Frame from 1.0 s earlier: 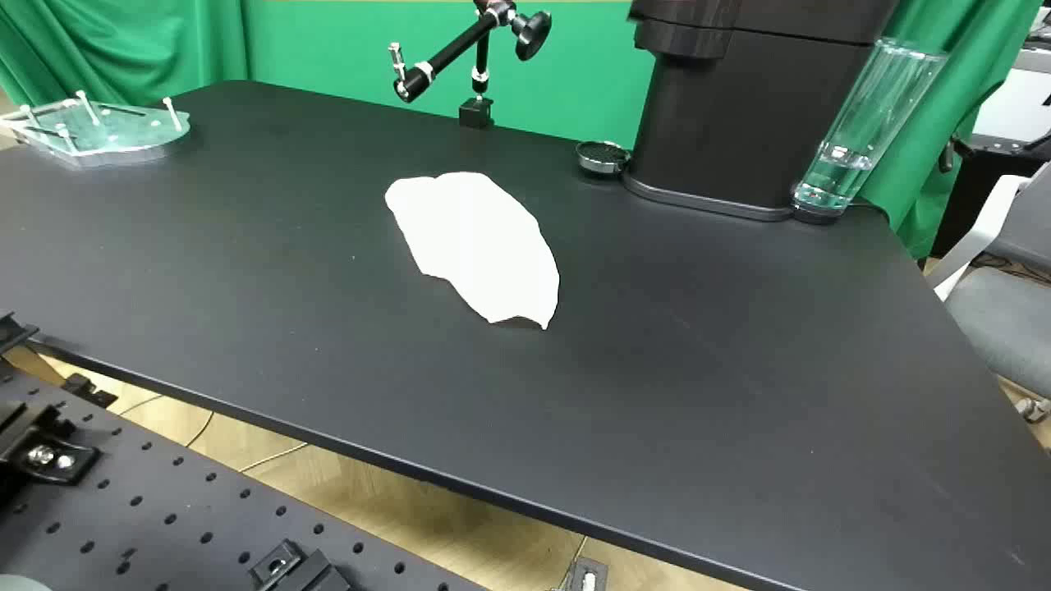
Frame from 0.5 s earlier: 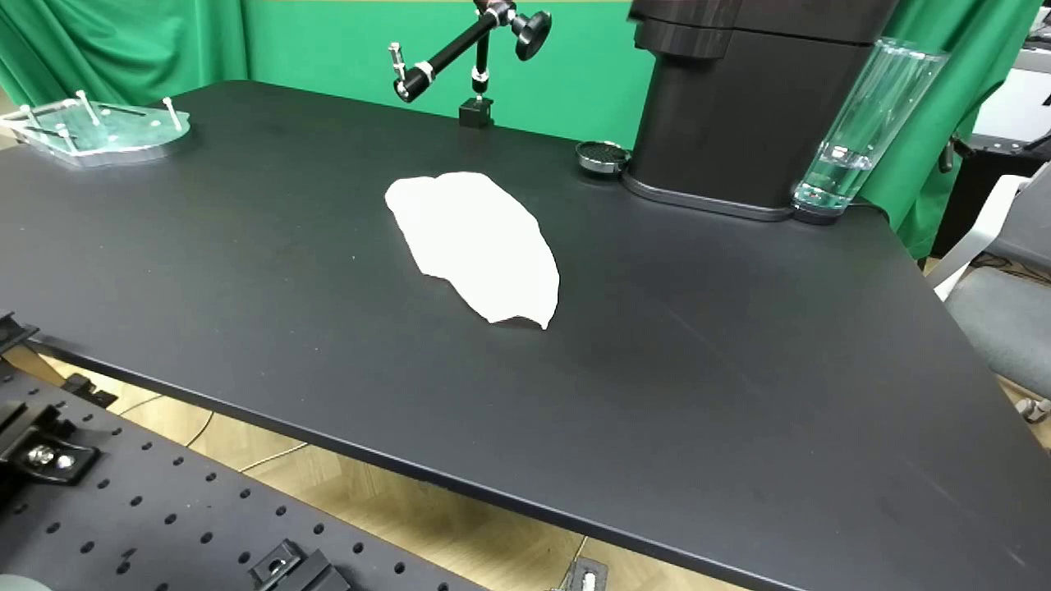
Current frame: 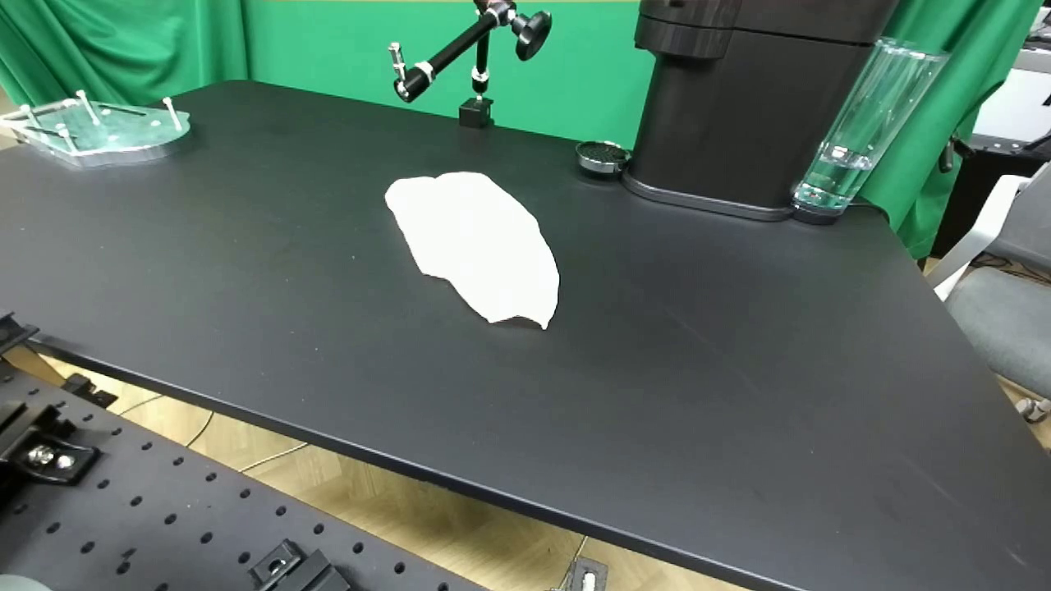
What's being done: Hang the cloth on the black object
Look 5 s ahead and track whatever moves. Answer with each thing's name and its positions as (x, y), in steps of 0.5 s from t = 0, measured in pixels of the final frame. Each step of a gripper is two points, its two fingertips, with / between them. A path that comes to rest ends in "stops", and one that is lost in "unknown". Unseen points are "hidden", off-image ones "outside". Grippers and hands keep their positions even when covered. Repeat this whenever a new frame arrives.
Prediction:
white cloth: (478, 245) (478, 245) (478, 245) (478, 245) (478, 245) (478, 245) (476, 245) (463, 217) (441, 129) (422, 57) (414, 72)
gripper: outside (632, 50)/(520, 66) (543, 139)/(456, 154) (507, 159)/(434, 181) (503, 168)/(438, 192) (486, 185)/(438, 202) (453, 195)/(437, 199) (443, 150)/(442, 150) (434, 14)/(433, 14) outside outside

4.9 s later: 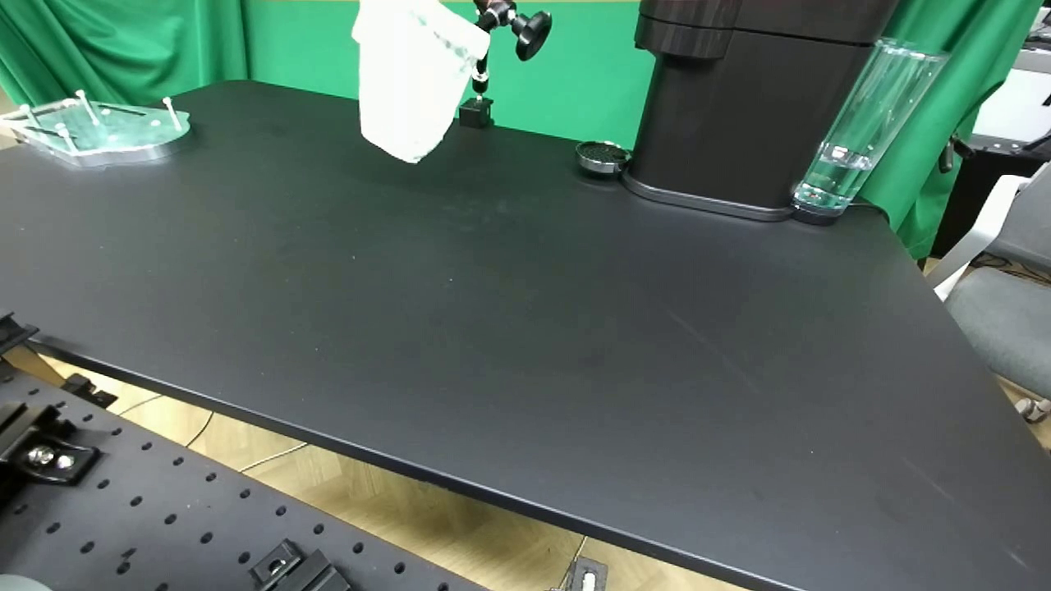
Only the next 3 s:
white cloth: (414, 69) (419, 90) (416, 86) (409, 79) (410, 86) (411, 92) (412, 97)
gripper: outside (393, 4)/(392, 5) outside (354, 0)/(351, 1) (379, 19)/(340, 27) (384, 8)/(311, 18) (383, 4)/(309, 14)

